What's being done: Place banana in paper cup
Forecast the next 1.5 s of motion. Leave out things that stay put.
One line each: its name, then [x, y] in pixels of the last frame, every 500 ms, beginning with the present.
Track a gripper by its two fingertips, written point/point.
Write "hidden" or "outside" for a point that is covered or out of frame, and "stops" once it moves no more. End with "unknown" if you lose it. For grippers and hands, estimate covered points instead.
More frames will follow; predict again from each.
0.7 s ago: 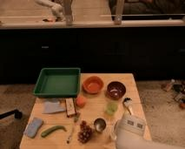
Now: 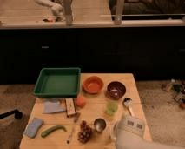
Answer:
robot's right gripper: [121, 129]/[119, 129] [124, 131]/[115, 127] [132, 133]/[109, 125] [132, 134]/[108, 125]

